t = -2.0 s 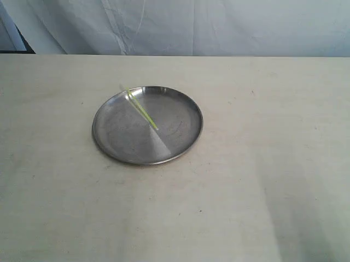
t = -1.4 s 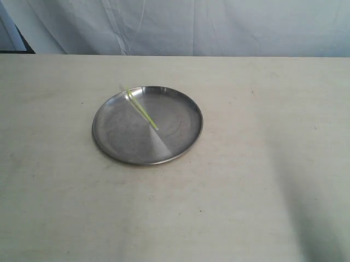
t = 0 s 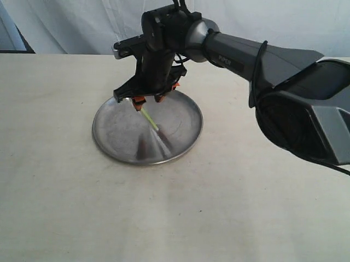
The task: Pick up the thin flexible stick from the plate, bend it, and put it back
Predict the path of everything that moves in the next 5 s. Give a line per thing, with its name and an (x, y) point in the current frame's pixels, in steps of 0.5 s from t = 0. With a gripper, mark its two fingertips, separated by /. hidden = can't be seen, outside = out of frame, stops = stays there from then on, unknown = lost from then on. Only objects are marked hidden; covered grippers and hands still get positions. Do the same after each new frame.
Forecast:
thin yellow-green glow stick: (140, 108) (140, 108) (142, 70) (135, 77) (162, 95) (174, 129) (130, 115) (92, 108) (80, 117) (60, 142) (64, 150)
robot's left gripper: outside outside outside outside outside outside outside (70, 109)/(57, 83) (65, 105)/(54, 78) (61, 97)/(61, 96) (65, 99)/(65, 98)
robot's right gripper: (136, 108)/(156, 99) (146, 119)/(148, 118) (148, 83)/(150, 82) (142, 90)/(144, 89) (168, 111)/(171, 110) (189, 149)/(191, 148) (142, 144)/(145, 143) (101, 144)/(104, 142) (92, 152)/(96, 151) (71, 176)/(74, 174) (57, 188)/(98, 168)

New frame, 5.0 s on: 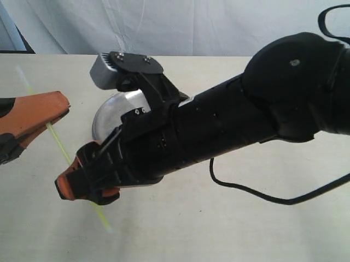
thin yellow-green glow stick: (64, 150) (65, 152) (71, 134) (95, 140) (102, 132) (101, 123) (96, 116) (94, 122) (90, 116) (83, 102) (77, 102)
robot's left gripper: (65, 99)/(65, 98) (71, 114)/(71, 113) (82, 89)/(82, 88) (125, 93)/(126, 93) (127, 101)/(128, 101) (124, 96)/(125, 96) (134, 93)/(135, 93) (128, 83)/(128, 83) (123, 54)/(124, 54) (123, 81)/(123, 81) (116, 34)/(116, 34)
robot's right gripper: (57, 188)/(98, 168) (65, 238)/(67, 237) (92, 194)/(94, 193) (100, 222)/(101, 221) (146, 188)/(147, 186) (100, 193)/(101, 192) (133, 143)/(134, 142) (108, 188)/(110, 186) (154, 137)/(156, 136) (93, 151)/(94, 150) (86, 167)/(88, 166)

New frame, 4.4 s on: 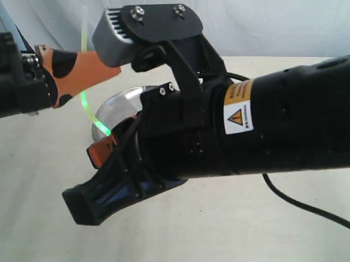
thin yellow-green glow stick: (85, 102) (78, 102) (71, 102) (72, 107) (87, 92) (129, 103) (140, 120) (141, 124) stops
robot's left gripper: (119, 61)/(119, 61) (118, 36)/(118, 36) (115, 30)/(115, 29) (120, 73)/(120, 73) (101, 57)/(125, 61) (40, 4)/(76, 10) outside outside stops
robot's right gripper: (91, 156)/(93, 155) (118, 148)/(119, 148) (118, 132)/(119, 132) (84, 152)/(86, 151) (126, 133)/(127, 132) (156, 134)/(157, 133) (148, 131)/(162, 125) (163, 84)/(163, 84) (207, 75)/(208, 75) (298, 90)/(299, 90) outside

